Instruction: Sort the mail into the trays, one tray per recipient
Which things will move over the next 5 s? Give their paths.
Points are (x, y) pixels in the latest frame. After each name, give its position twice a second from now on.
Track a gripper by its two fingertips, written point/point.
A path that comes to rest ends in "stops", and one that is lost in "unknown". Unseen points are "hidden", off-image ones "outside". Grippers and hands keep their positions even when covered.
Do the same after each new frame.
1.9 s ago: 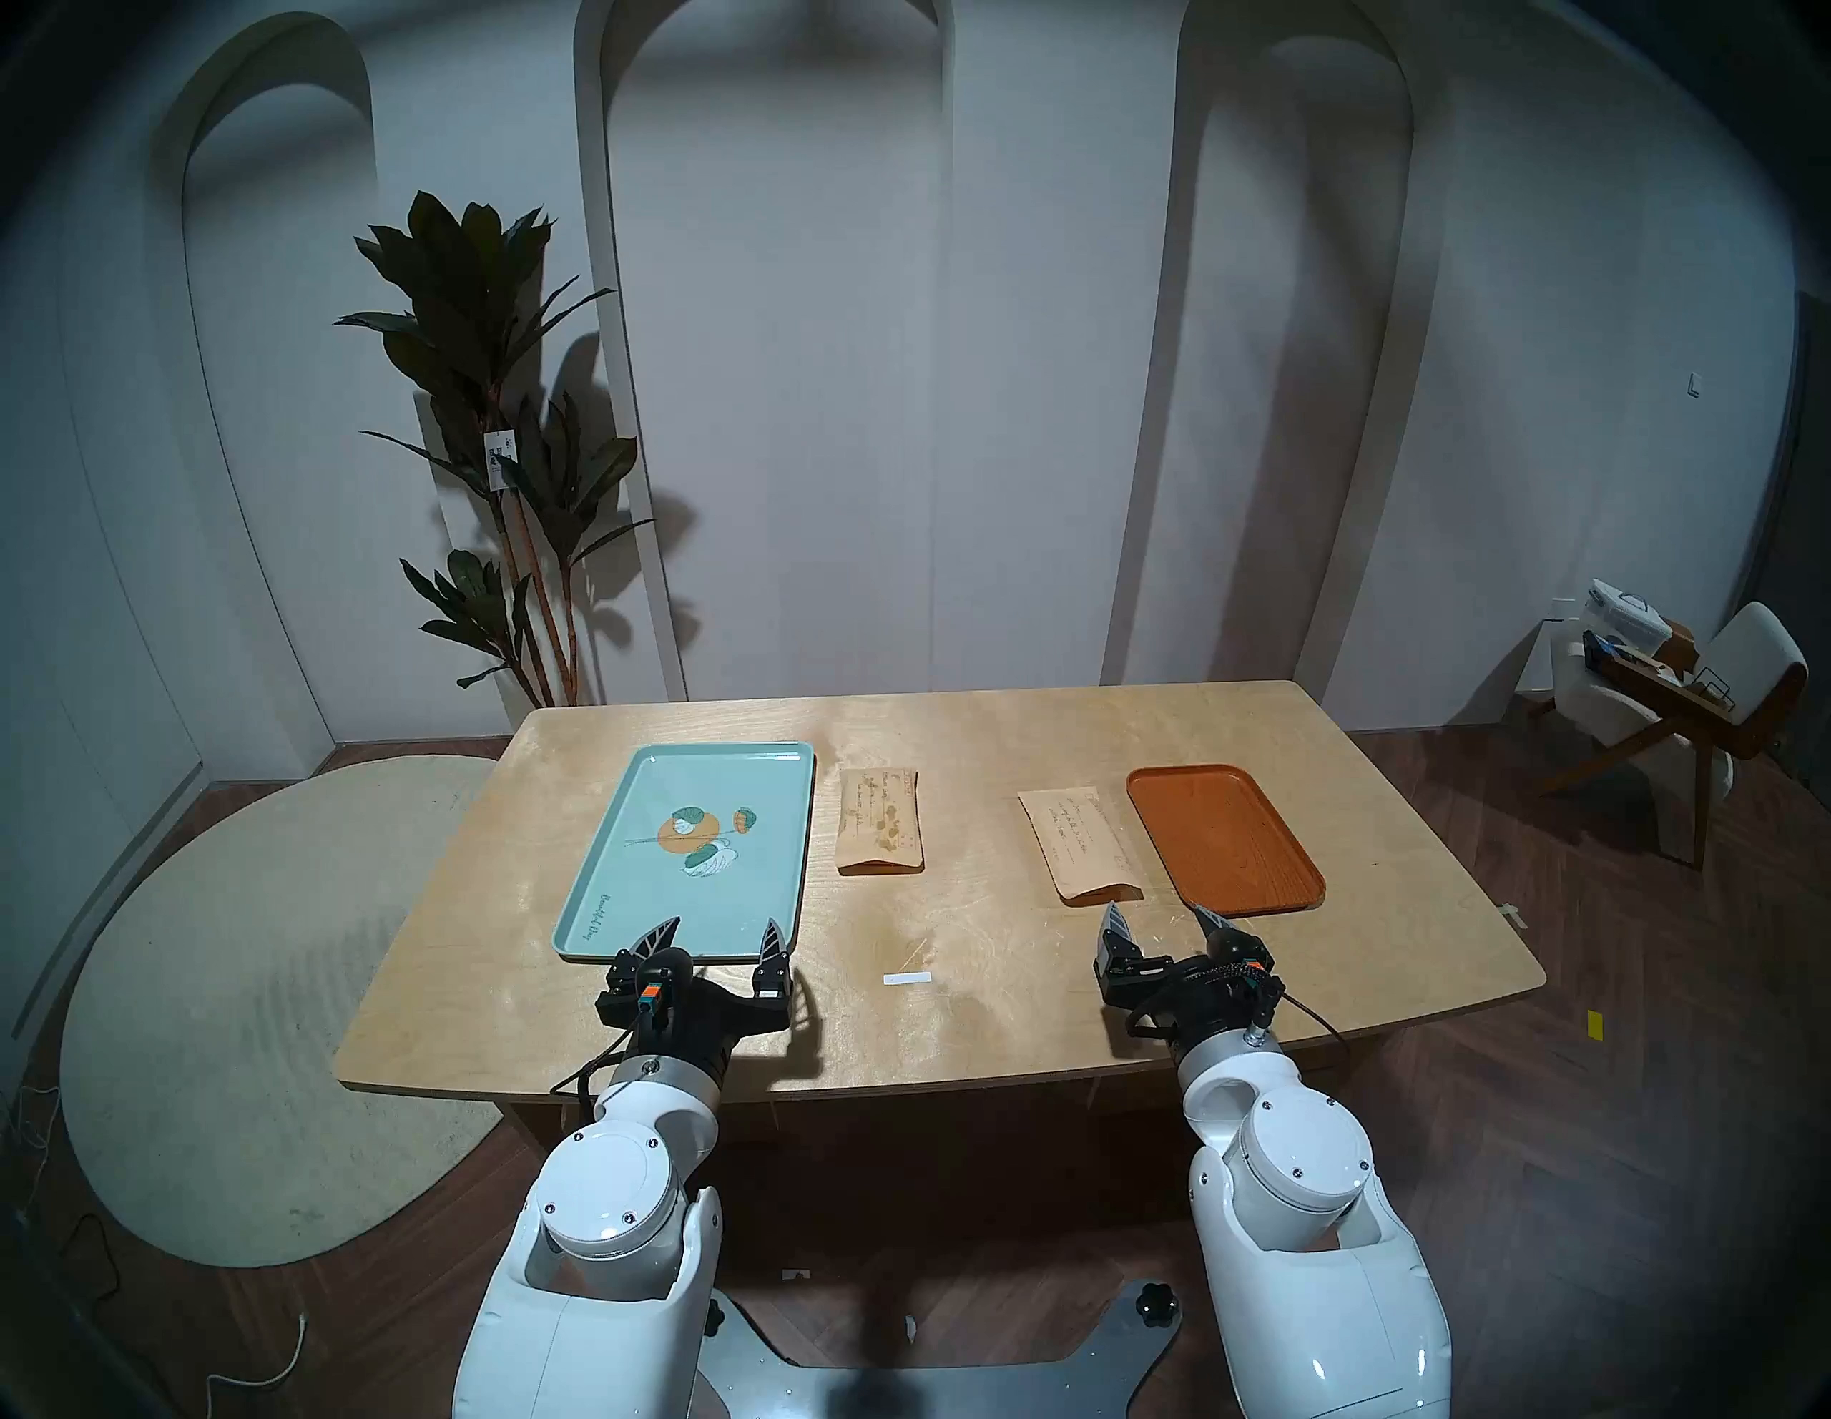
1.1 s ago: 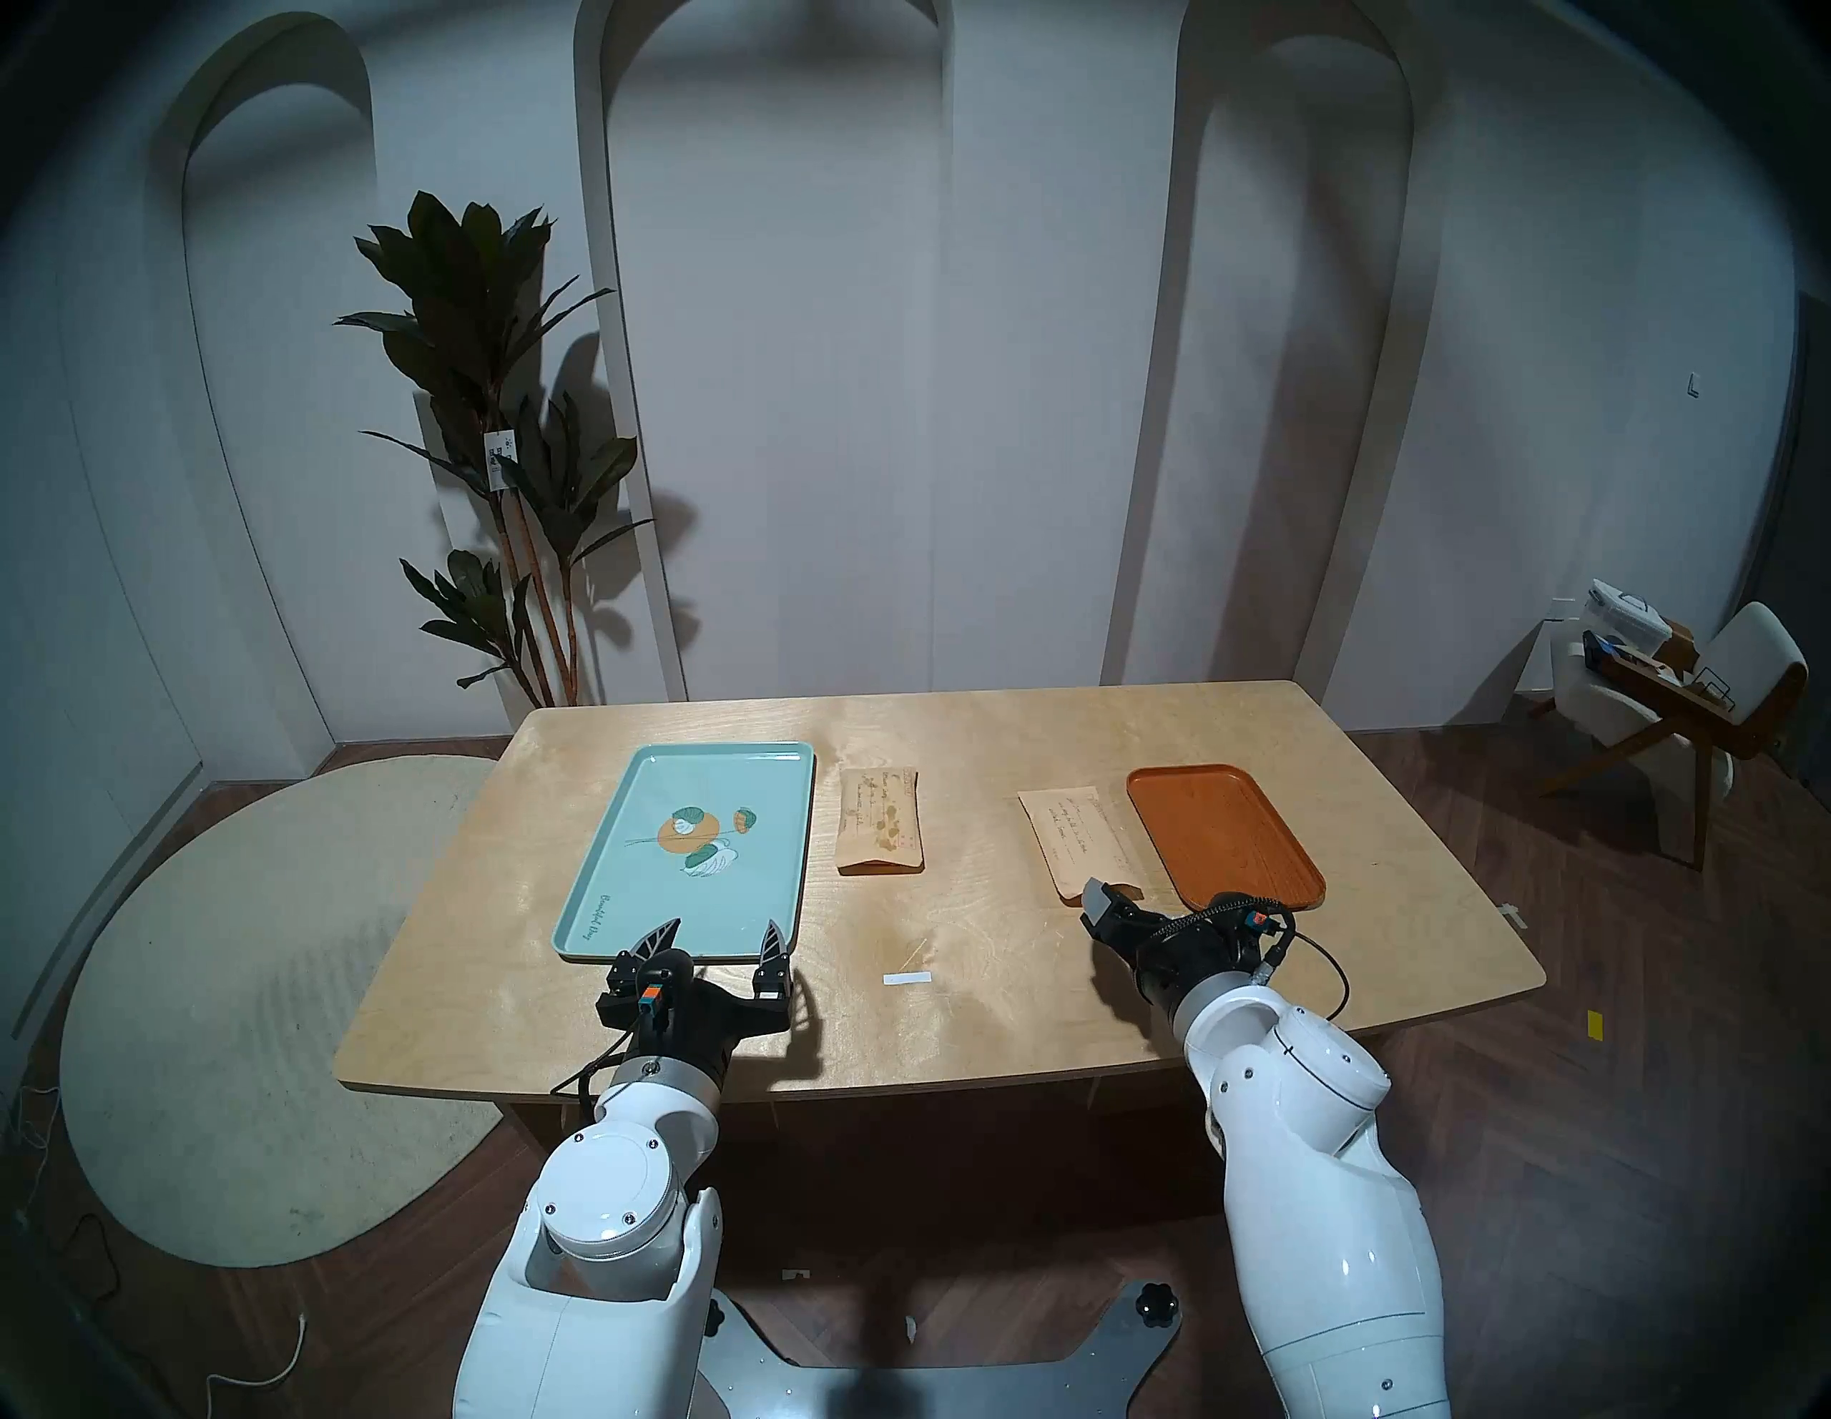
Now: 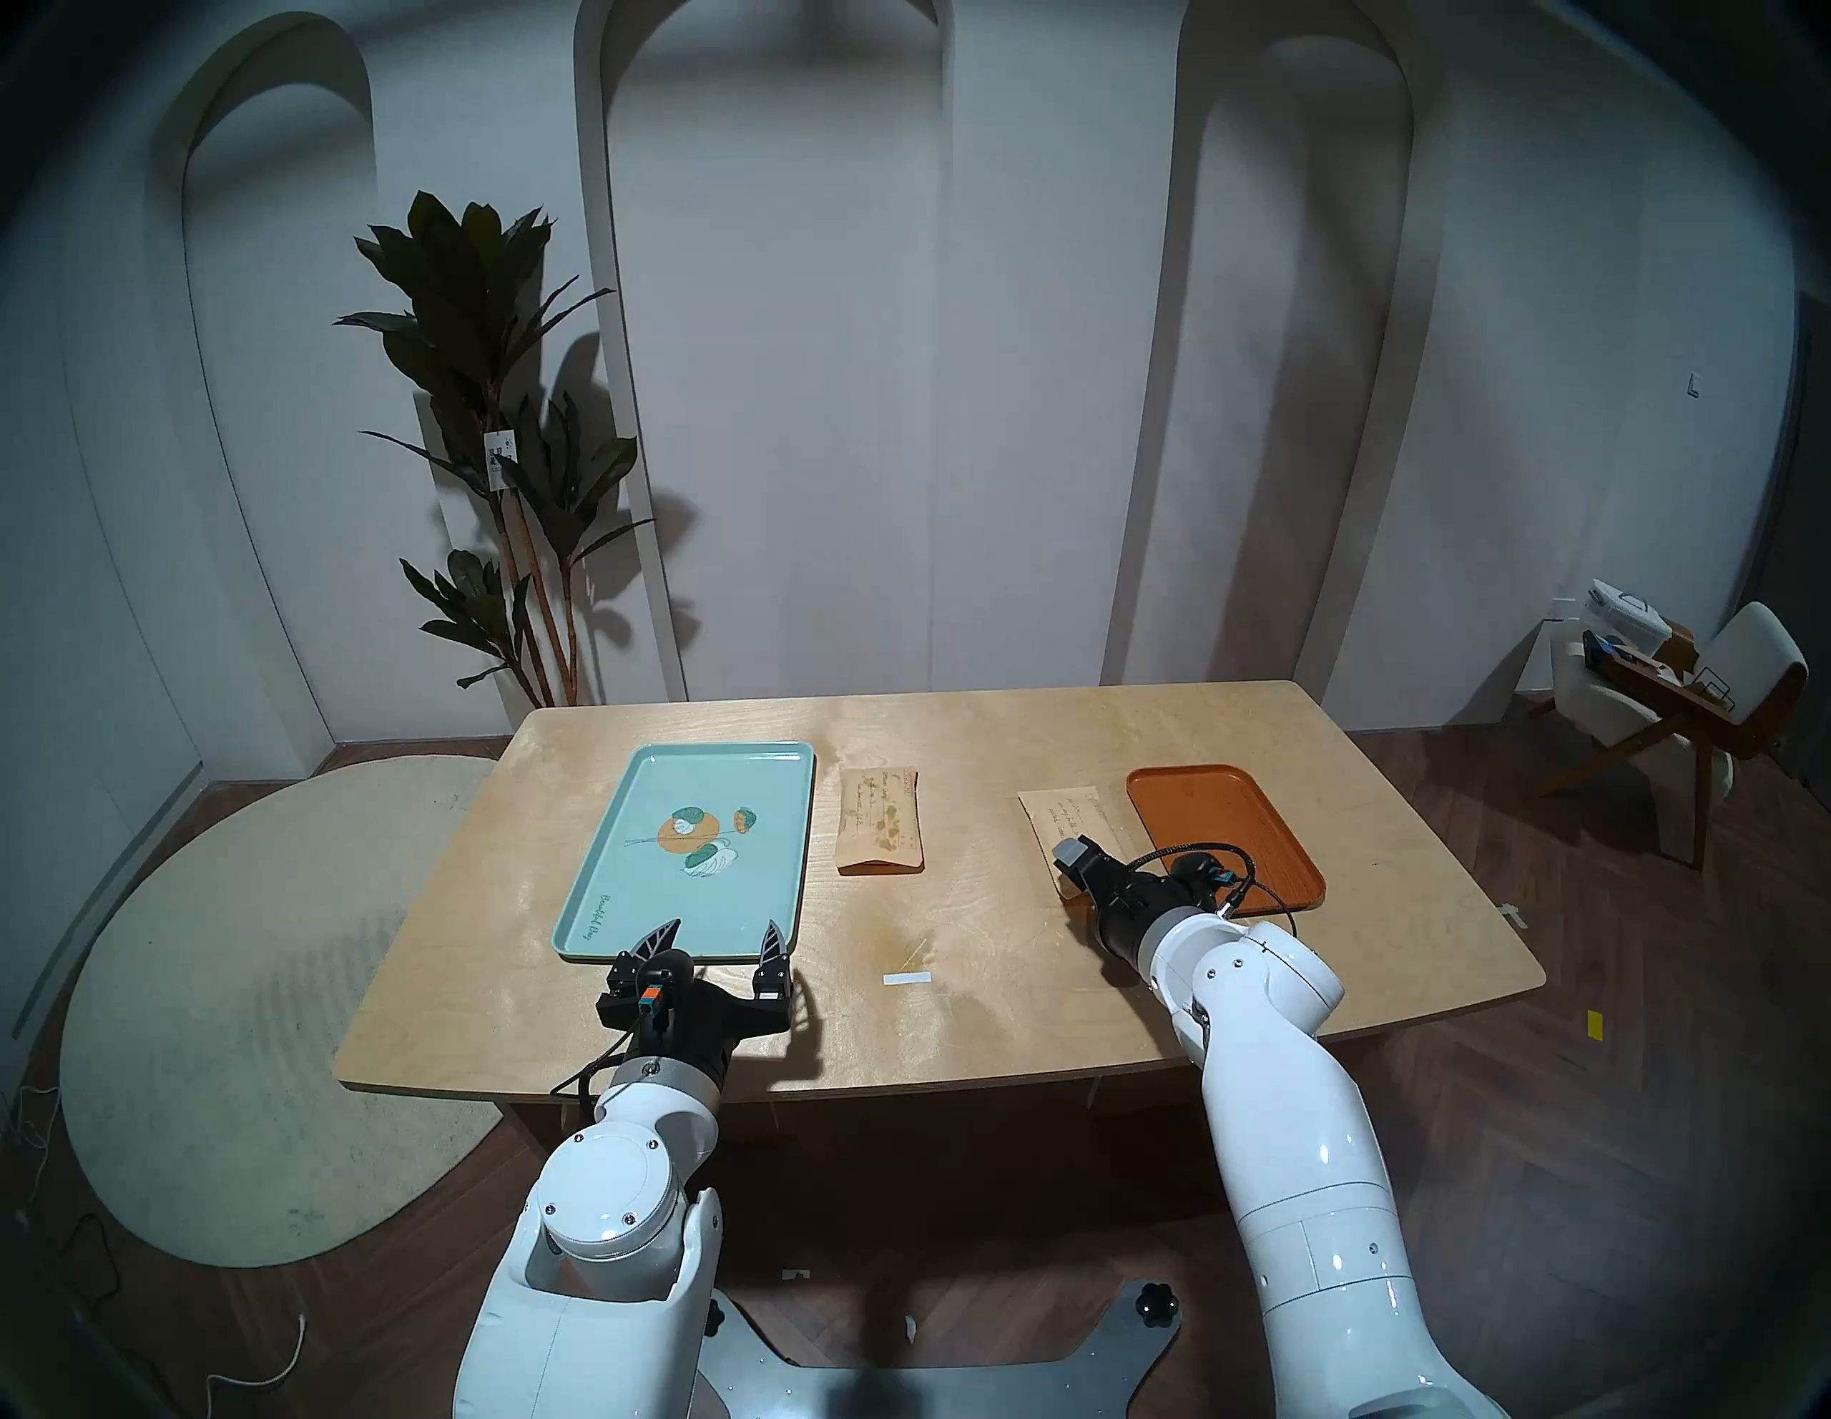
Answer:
tan paper envelope: (1079, 844) (1080, 840) (1080, 831) (1083, 815) (1094, 801) (1105, 787) (1123, 767) (1146, 743) (1164, 715) (1193, 715) (1224, 721)
robot's right gripper: (1086, 893)/(1045, 847) (1061, 882)/(1020, 837) (1046, 863)/(1008, 816) (1048, 854)/(1030, 828) (1042, 835)/(1040, 833) (1051, 773)/(1050, 771) (1075, 736)/(1073, 734) (1104, 714)/(1103, 713) (1122, 674)/(1121, 673) (1149, 682)/(1147, 681) (1181, 678)/(1179, 678)

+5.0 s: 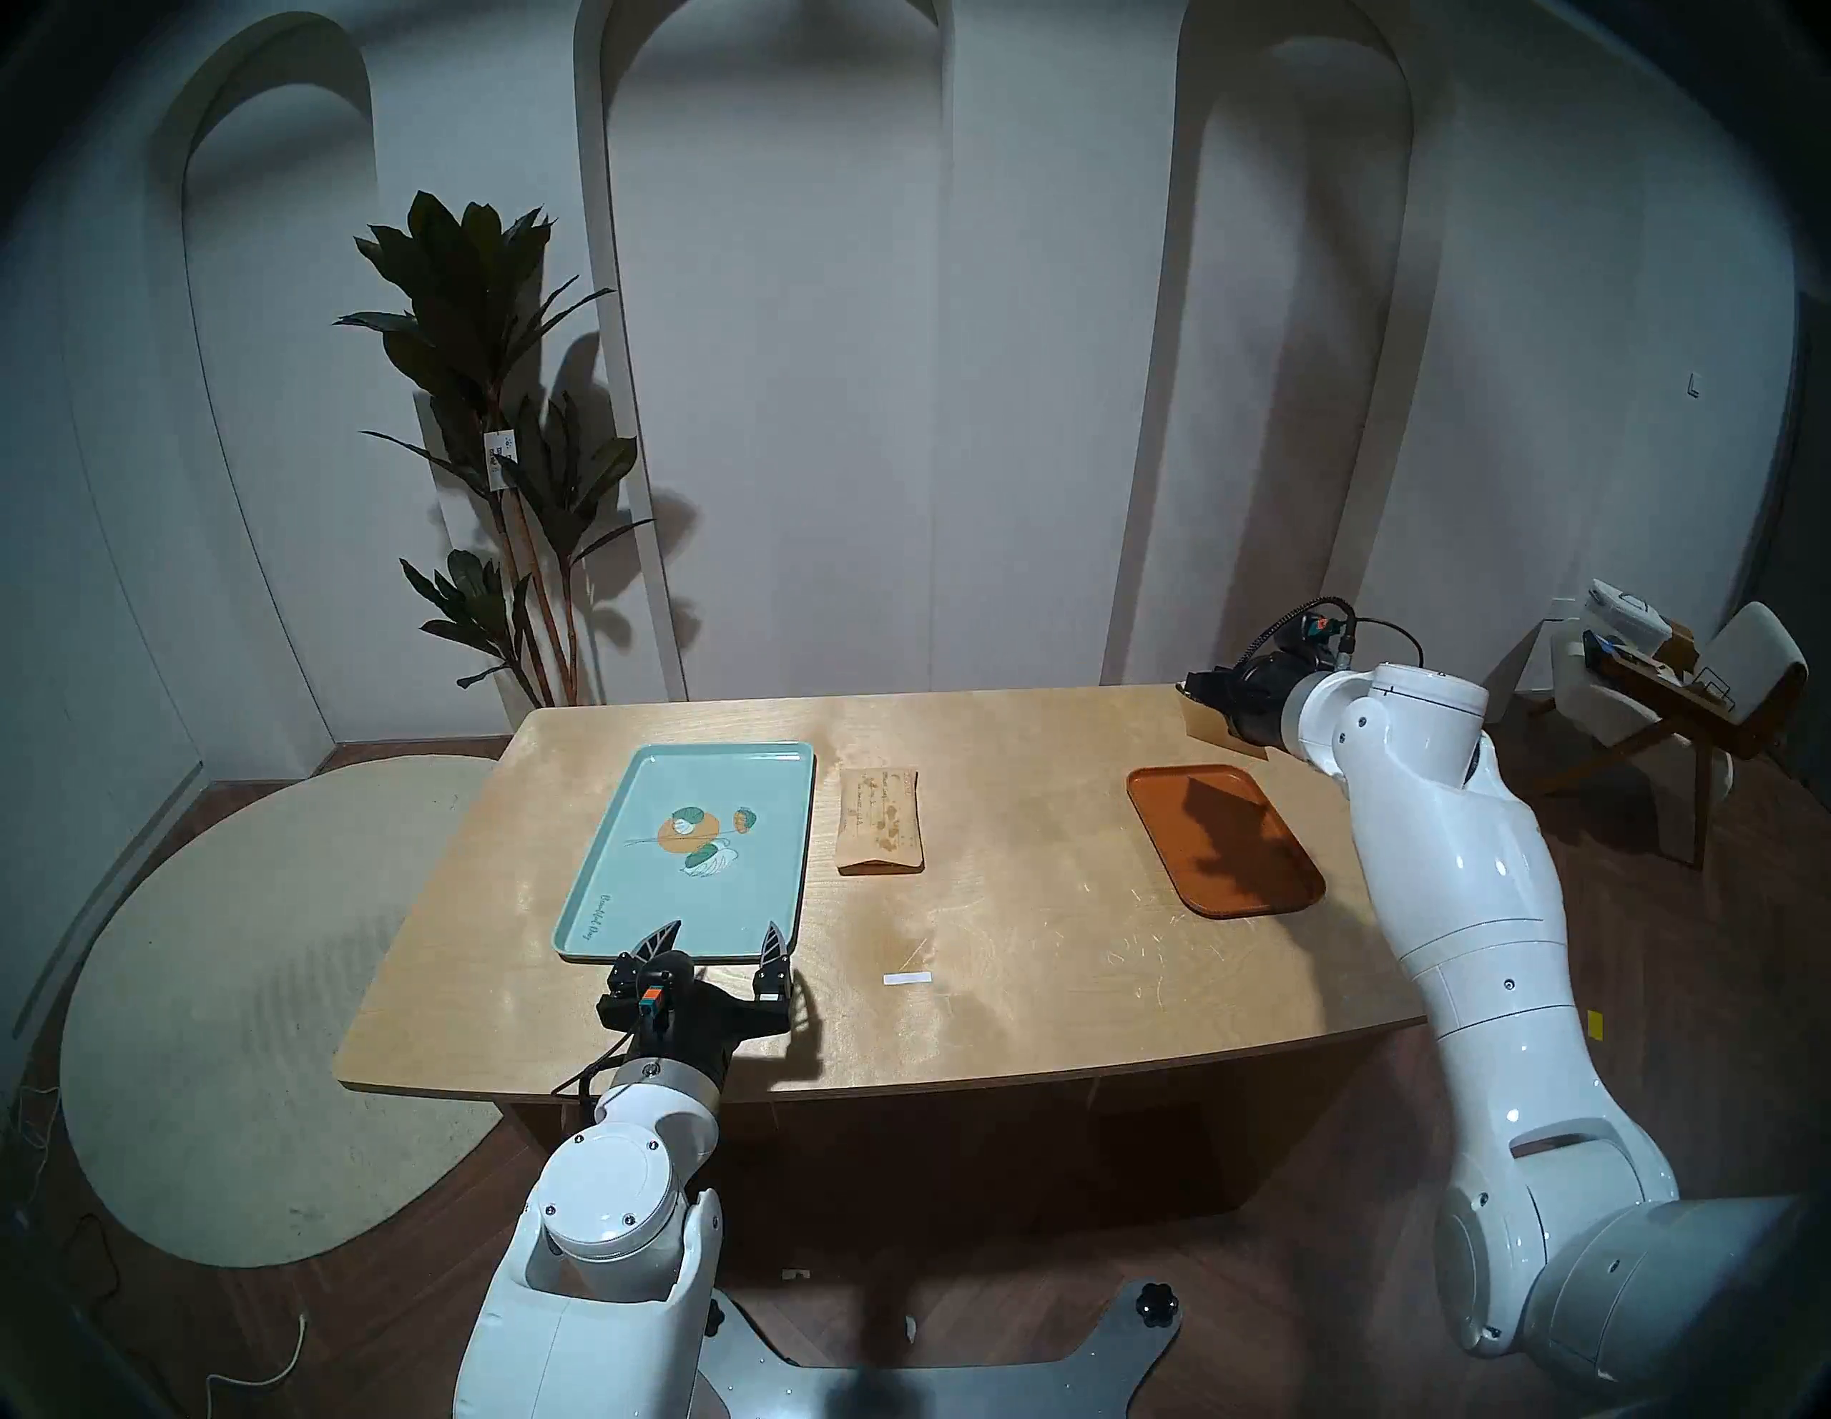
tan paper envelope: (1224, 721) (1224, 745) (1224, 770) (1221, 775) (1214, 778) (1205, 780) (1191, 760) (1174, 728) (1164, 728) (1164, 747) (1170, 755)
robot's right gripper: (1181, 678)/(1179, 678) (1181, 732)/(1180, 732) (1185, 746)/(1183, 746) (1186, 755)/(1185, 755) (1186, 808)/(1185, 808) (1184, 812)/(1183, 812) (1161, 746)/(1160, 746) (1144, 707)/(1143, 708) (1131, 722)/(1130, 722) (1139, 751)/(1138, 751) (1148, 760)/(1147, 760)

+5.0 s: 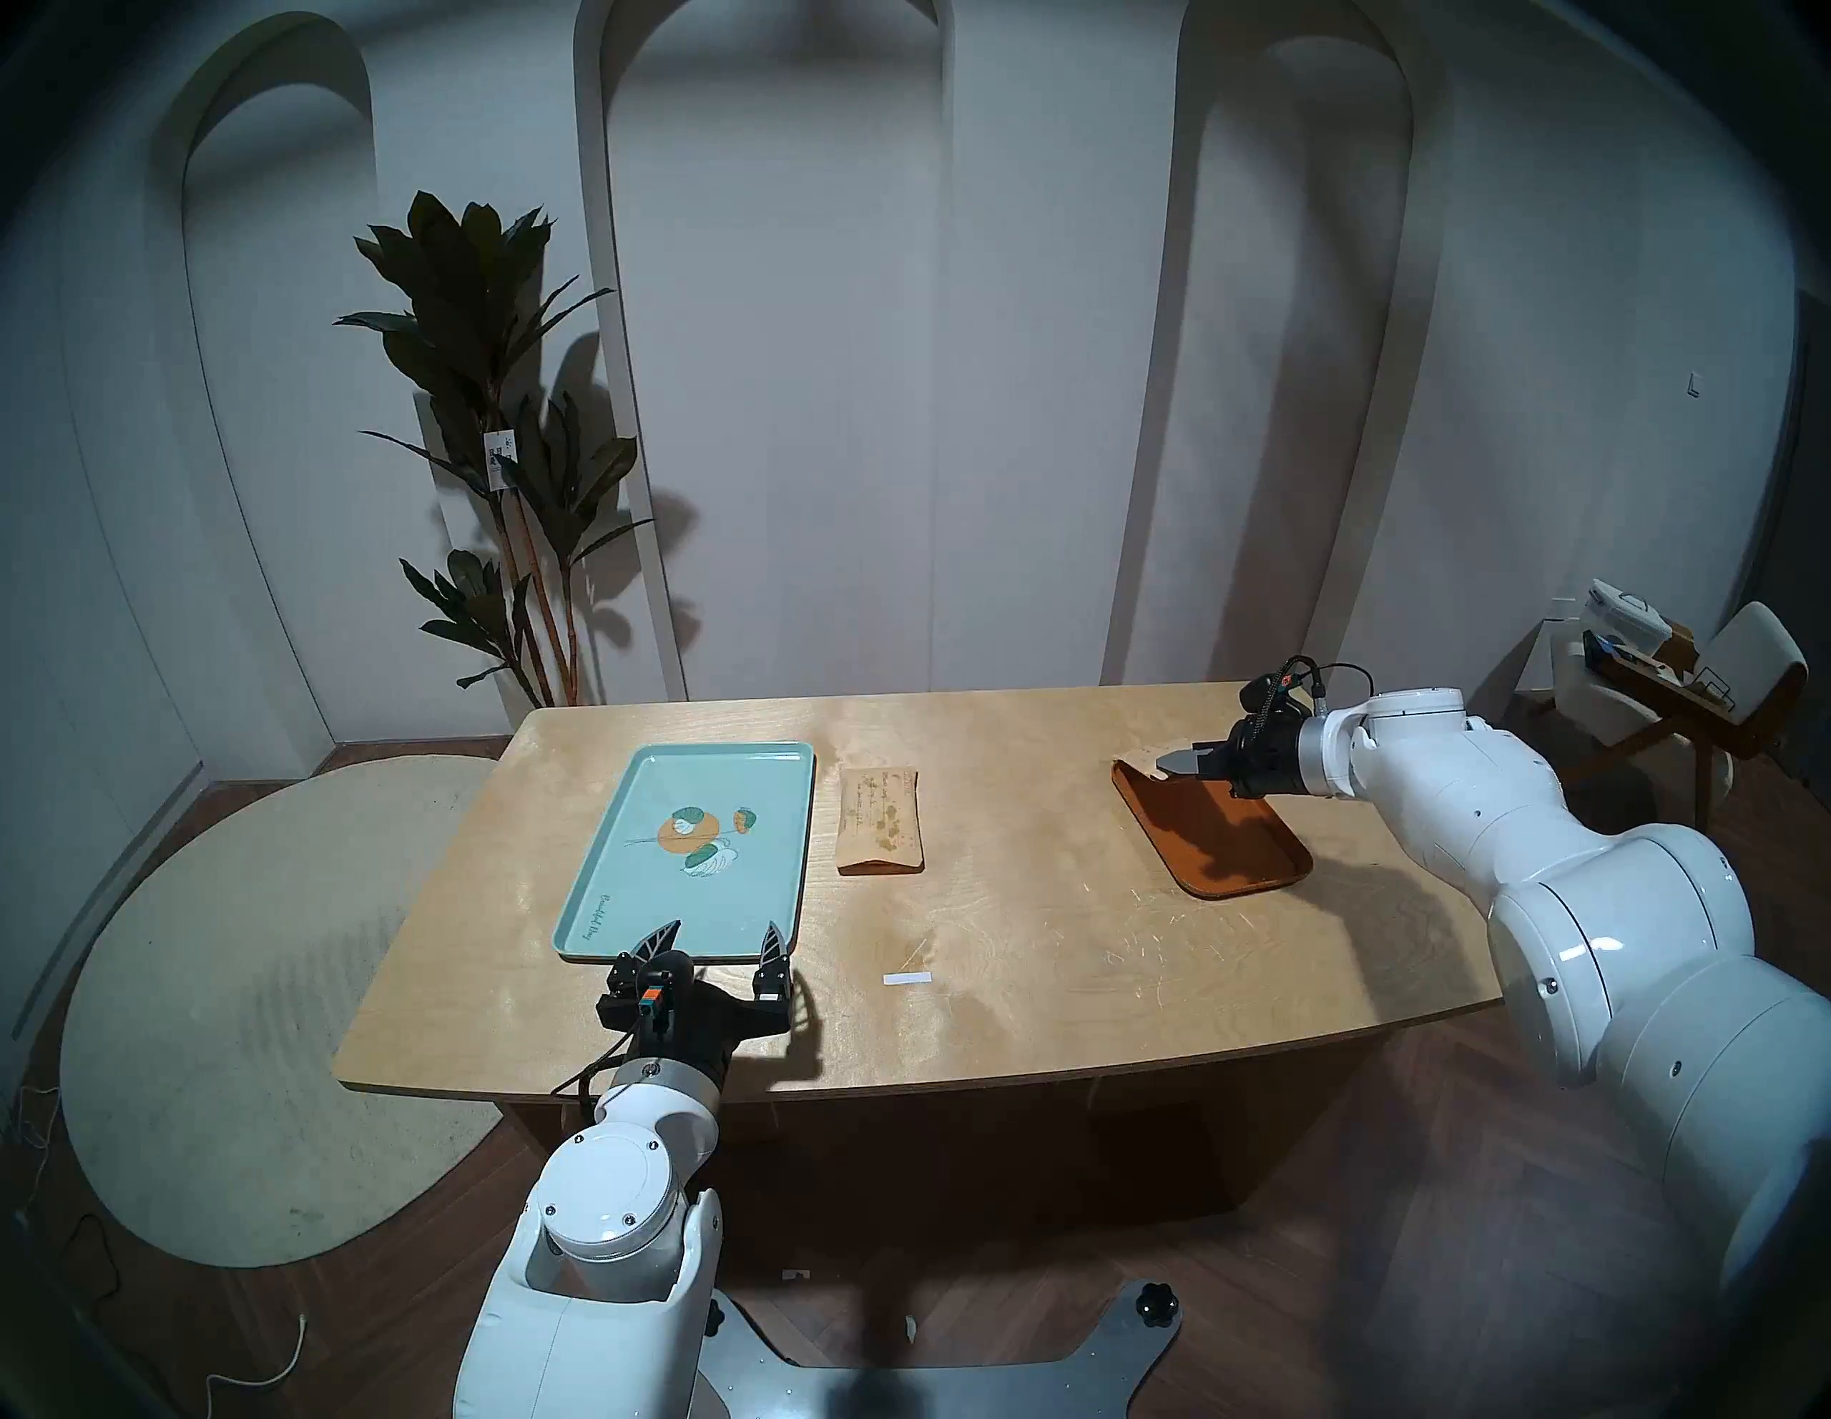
tan paper envelope: (1170, 755) (1179, 752) (1203, 776) (1206, 794) (1202, 805) (1194, 807) stops
robot's right gripper: (1148, 760)/(1147, 760) (1164, 748)/(1163, 748) (1191, 778)/(1190, 779) (1198, 804)/(1197, 804) (1213, 840)/(1212, 840) (1227, 848)/(1224, 847) (1222, 818)/(1191, 808) (1191, 824)/(1170, 813) (1173, 809)/(1150, 802) (1115, 759)/(1085, 761) (1175, 674)/(1129, 676)

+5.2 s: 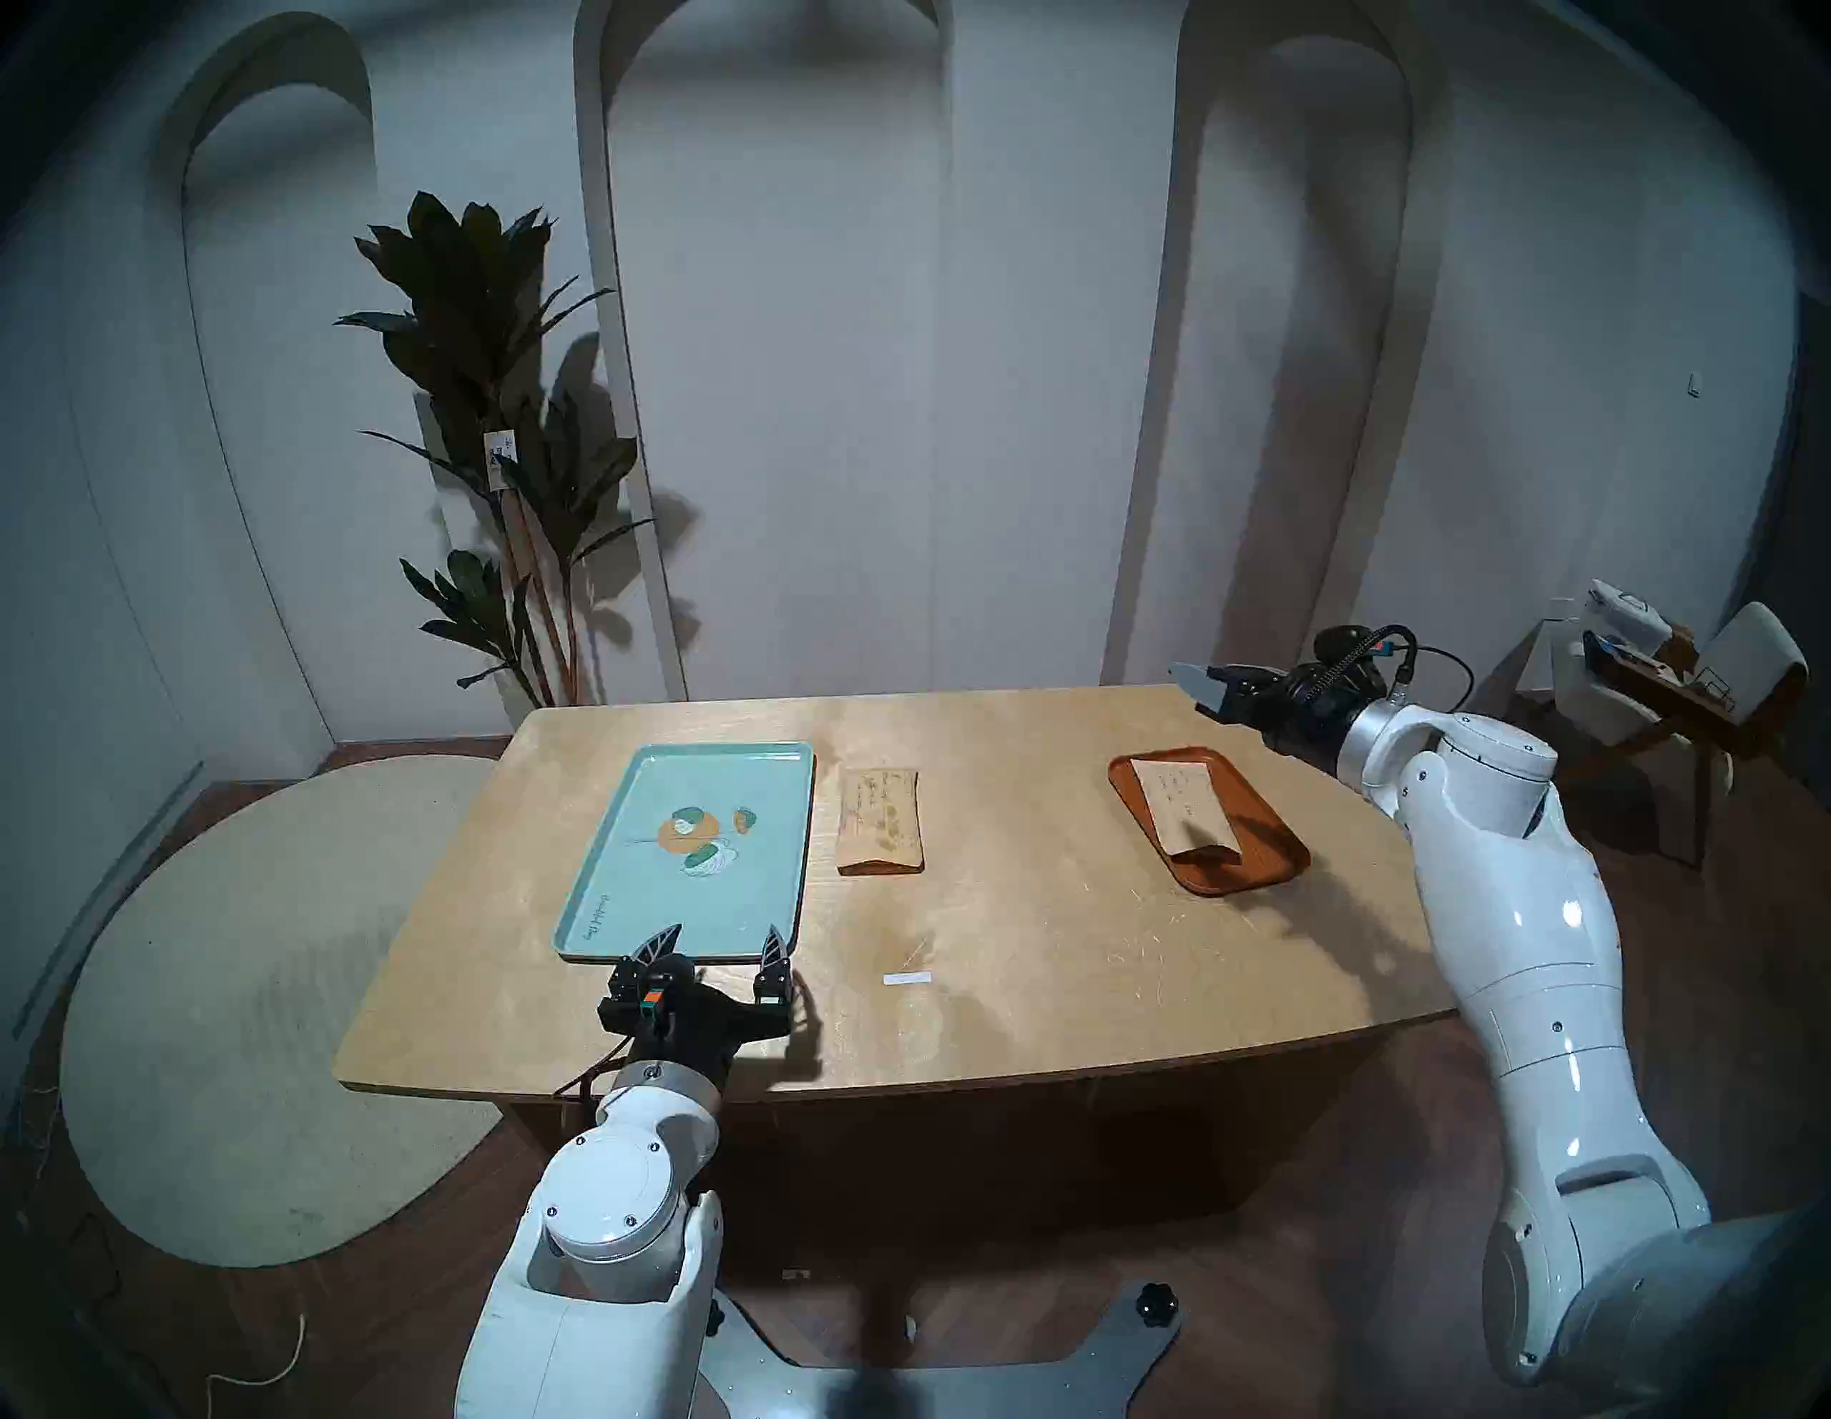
robot's left gripper: (674, 932)/(761, 933) (673, 931)/(761, 932) (673, 930)/(761, 931) (673, 930)/(760, 930) (673, 929)/(760, 930) (745, 876)/(833, 888) (829, 854)/(911, 886) (841, 841)/(903, 890) (820, 815)/(857, 873) (844, 821)/(879, 885) (857, 850)/(894, 919)
robot's right gripper: (1220, 664)/(1168, 662) (1297, 668)/(1230, 656) (1319, 685)/(1246, 664) stops

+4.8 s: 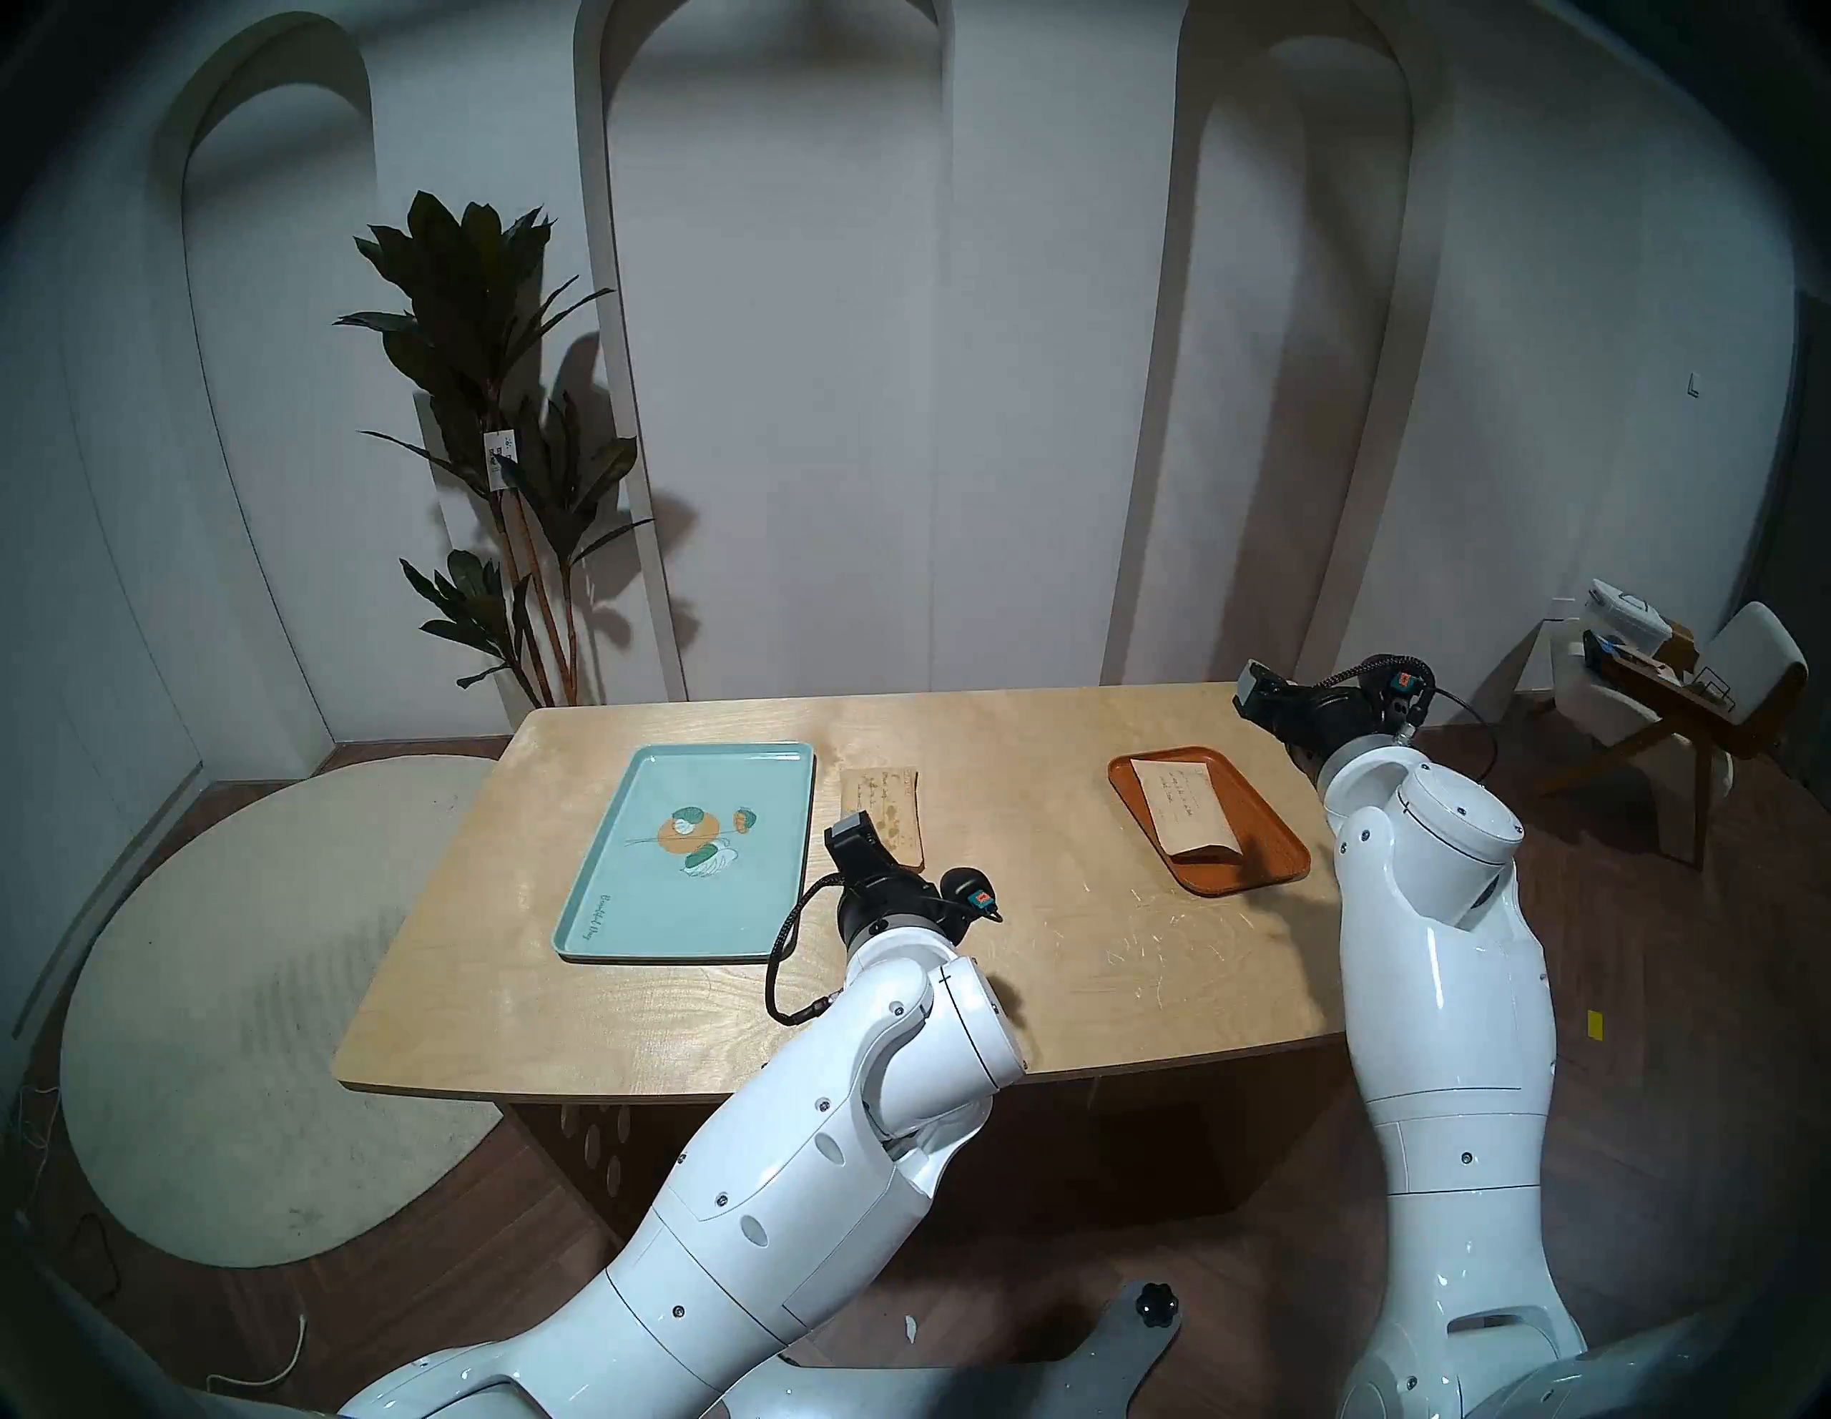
tan paper envelope: (878, 821) (878, 821) (878, 821) (878, 821) (878, 821) (878, 821) (876, 817) (861, 810) (821, 775) (692, 767) (653, 779)
robot's left gripper: (849, 829)/(886, 897) (863, 868)/(901, 938) (848, 864)/(881, 930) (858, 831)/(883, 892) (847, 811)/(869, 873) (843, 793)/(867, 851) (849, 798)/(876, 857) (840, 820)/(841, 822) (780, 758)/(781, 760) (664, 751)/(665, 752) (593, 768)/(595, 769)

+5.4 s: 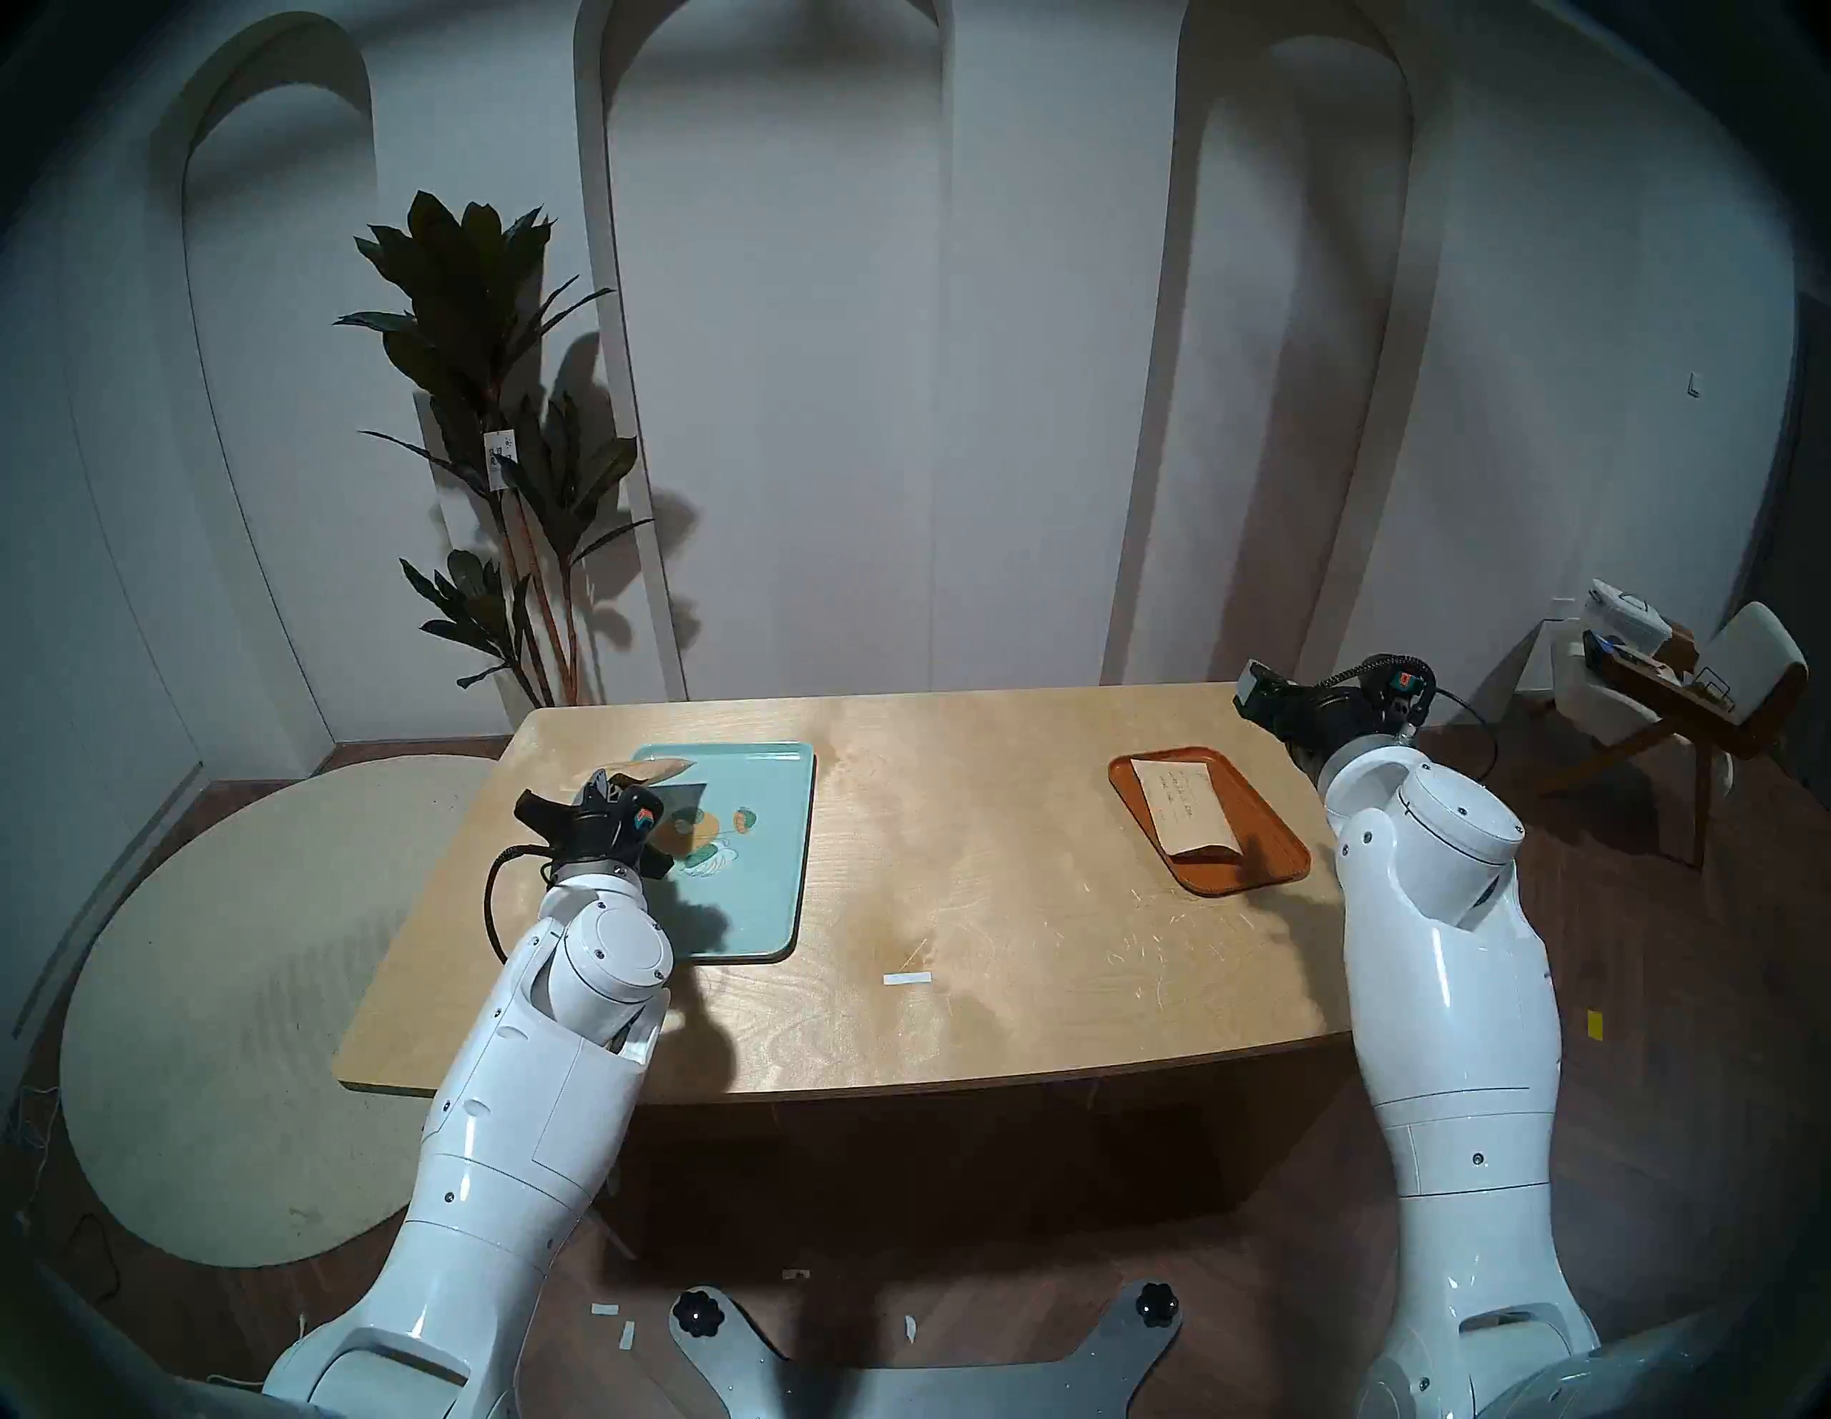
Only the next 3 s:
tan paper envelope: (621, 790) (658, 800) (688, 804) (698, 814) stops
robot's left gripper: (589, 777)/(591, 778) (619, 783)/(621, 784) (655, 794)/(657, 795) (626, 764)/(685, 807) (627, 810)/(677, 865) (655, 829)/(706, 891) (681, 761)/(750, 808)

